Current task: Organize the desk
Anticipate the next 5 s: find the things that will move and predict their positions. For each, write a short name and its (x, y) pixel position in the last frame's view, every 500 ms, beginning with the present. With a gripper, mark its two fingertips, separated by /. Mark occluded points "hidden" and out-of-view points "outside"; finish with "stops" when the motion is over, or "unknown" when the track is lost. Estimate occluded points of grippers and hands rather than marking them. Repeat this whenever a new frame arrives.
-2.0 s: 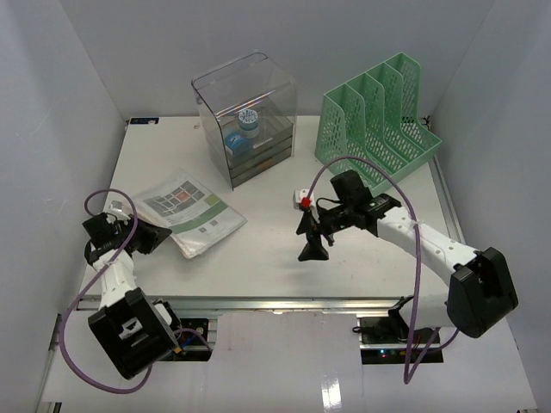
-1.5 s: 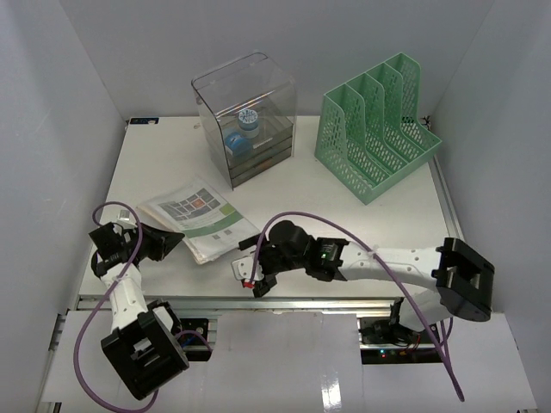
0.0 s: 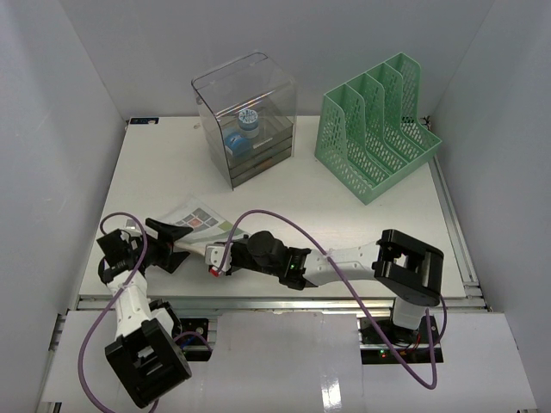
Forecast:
mesh document pouch with map leaflet: (196, 229) (198, 234) (199, 238) (198, 228) (195, 197) (212, 194) (219, 191) (243, 200) (263, 209) stops
robot's left gripper: (188, 251)/(191, 229) (191, 241)/(191, 240) (194, 240)/(194, 240) (193, 223)/(193, 223) (194, 193)/(194, 193) (211, 207)/(211, 207) (215, 210)/(215, 210) (230, 217)/(230, 217) (260, 227)/(260, 227) (260, 217)/(260, 217) (250, 231)/(250, 231)
robot's right gripper: (214, 245)/(214, 244) (218, 254)/(218, 252) (235, 285)/(226, 254) (286, 252)/(281, 220) (292, 229)/(292, 201) (290, 203)/(289, 176) (284, 187)/(285, 164) (279, 182)/(282, 162) (289, 190)/(292, 169) (317, 224)/(308, 187) (303, 206)/(300, 176)

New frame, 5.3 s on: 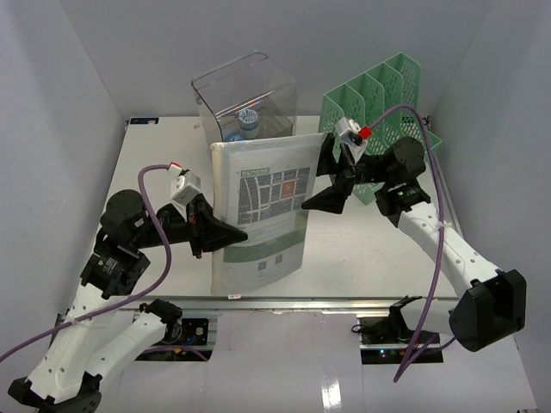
mesh document pouch with map leaflet: (264, 212) (271, 207) (274, 207) (285, 193) (333, 152) (391, 108) (389, 112) (377, 117) (366, 125) (358, 131) (356, 132)
robot's left gripper: (248, 233)/(248, 233) (249, 225)/(249, 225) (247, 221)/(247, 221) (235, 201)/(249, 226) (205, 202)/(226, 222) (206, 223)/(227, 238) (213, 232)/(232, 247) (215, 235)/(233, 248) (218, 234)/(237, 246) (219, 234)/(236, 244) (212, 235)/(230, 245)
robot's right gripper: (300, 204)/(293, 176) (301, 218)/(289, 192) (296, 205)/(296, 204) (304, 198)/(304, 197) (356, 151)/(356, 150) (403, 127)/(404, 126) (399, 127)/(399, 126) (383, 123)/(384, 122) (374, 137)/(375, 137) (374, 146)/(399, 134) (373, 197)/(397, 180)

